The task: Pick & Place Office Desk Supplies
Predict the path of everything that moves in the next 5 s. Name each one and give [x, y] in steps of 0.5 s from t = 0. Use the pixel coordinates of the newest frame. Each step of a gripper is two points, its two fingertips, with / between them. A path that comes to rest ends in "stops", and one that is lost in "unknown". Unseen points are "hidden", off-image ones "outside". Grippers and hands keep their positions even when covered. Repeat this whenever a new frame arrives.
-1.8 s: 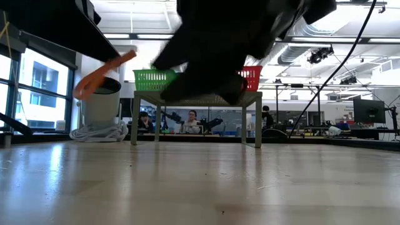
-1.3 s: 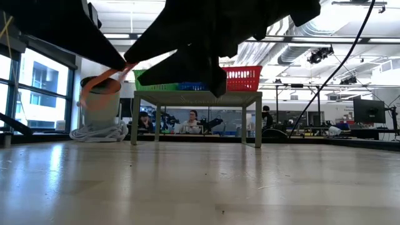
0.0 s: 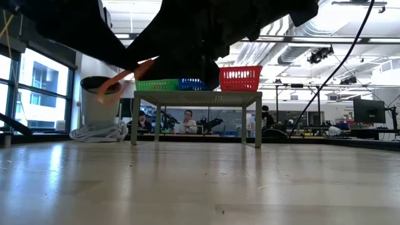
orange rubber band: [123, 82] [129, 82] [137, 82] [170, 71] [239, 51] [242, 26] hidden hidden hidden hidden hidden
robot's left gripper: [137, 71]/[137, 71] [144, 63]/[144, 63] [146, 60]/[146, 60] [147, 51]/[145, 48] [145, 51]/[139, 33] [143, 50]/[136, 28] [141, 50]/[133, 28] [136, 49]/[126, 26] [124, 51]/[108, 22] [80, 35]/[37, 4] outside
robot's right gripper: [124, 59]/[134, 75] [127, 65]/[138, 80] [134, 70]/[135, 70] [144, 84]/[144, 84] [219, 53]/[219, 53] [243, 16]/[243, 16] [233, 66]/[234, 66] [223, 60]/[235, 61] [225, 55]/[238, 57] outside/[239, 13] outside

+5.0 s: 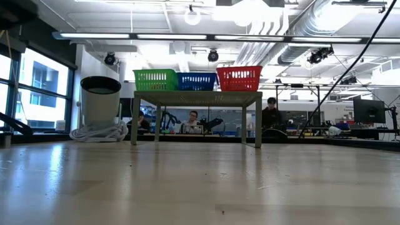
orange rubber band: hidden hidden hidden hidden hidden hidden hidden hidden [90, 20] [142, 32] [141, 37]
robot's left gripper: outside outside outside outside outside outside outside outside [109, 13]/[109, 13] [144, 24]/[144, 24] [145, 25]/[145, 25]
robot's right gripper: outside outside outside outside outside outside outside outside outside/[193, 2] [149, 11]/[170, 40] [141, 41]/[159, 60]

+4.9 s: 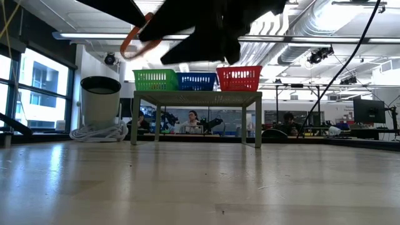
orange rubber band: [141, 37] [142, 39] [150, 52] [198, 91] [284, 57] [267, 39] [239, 57] hidden hidden hidden hidden
robot's left gripper: [145, 25]/[145, 25] [145, 25]/[145, 25] [144, 27]/[141, 27] [151, 26]/[140, 21] [144, 28]/[128, 15] [148, 22]/[133, 5] [149, 23]/[135, 5] [149, 24]/[134, 6] [149, 24]/[133, 8] [144, 31]/[128, 18] [141, 29]/[138, 26]
robot's right gripper: [139, 34]/[160, 58] [148, 50]/[148, 50] [148, 49]/[148, 50] [190, 85]/[190, 85] [274, 53]/[274, 53] [273, 27]/[273, 27] [239, 51]/[240, 51] [234, 70]/[238, 70] [231, 47]/[241, 51] [235, 20]/[238, 27] outside

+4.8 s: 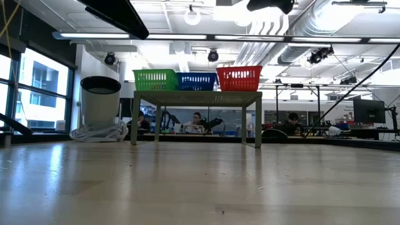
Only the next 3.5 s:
robot's left gripper: [145, 36]/[135, 25] [129, 8]/[129, 8] outside [108, 29]/[108, 29] [95, 21]/[95, 21] [88, 41]/[88, 41] [94, 52]/[94, 52] [97, 55]/[97, 55]
robot's right gripper: [246, 12]/[246, 13] outside outside outside [358, 25]/[358, 25] [352, 22]/[352, 23] [329, 65]/[329, 65] [344, 74]/[344, 74]

